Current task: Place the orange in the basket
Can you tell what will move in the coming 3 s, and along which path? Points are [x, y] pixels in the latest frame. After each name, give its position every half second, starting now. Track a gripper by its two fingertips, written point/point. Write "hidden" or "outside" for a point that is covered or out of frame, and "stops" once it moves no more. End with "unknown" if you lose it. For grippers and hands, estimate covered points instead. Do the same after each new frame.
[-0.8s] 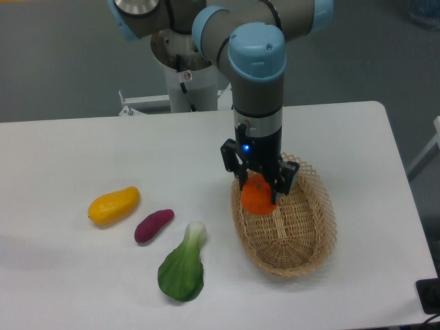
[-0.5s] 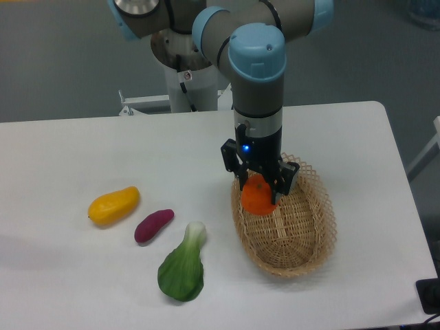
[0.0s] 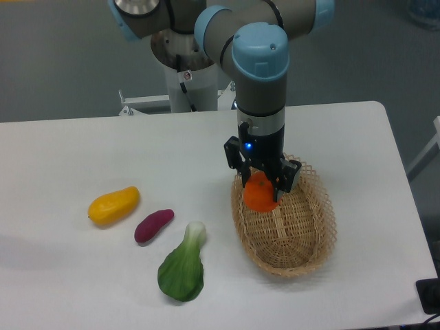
orange: [261, 193] [282, 187] [280, 200] [275, 203] [270, 202] stops
gripper: [272, 197]/[250, 187] [292, 189]/[272, 179] [294, 206]/[274, 198] [288, 205]/[266, 196] [282, 205]/[261, 196] [292, 206]/[258, 192] [301, 209]/[265, 195]

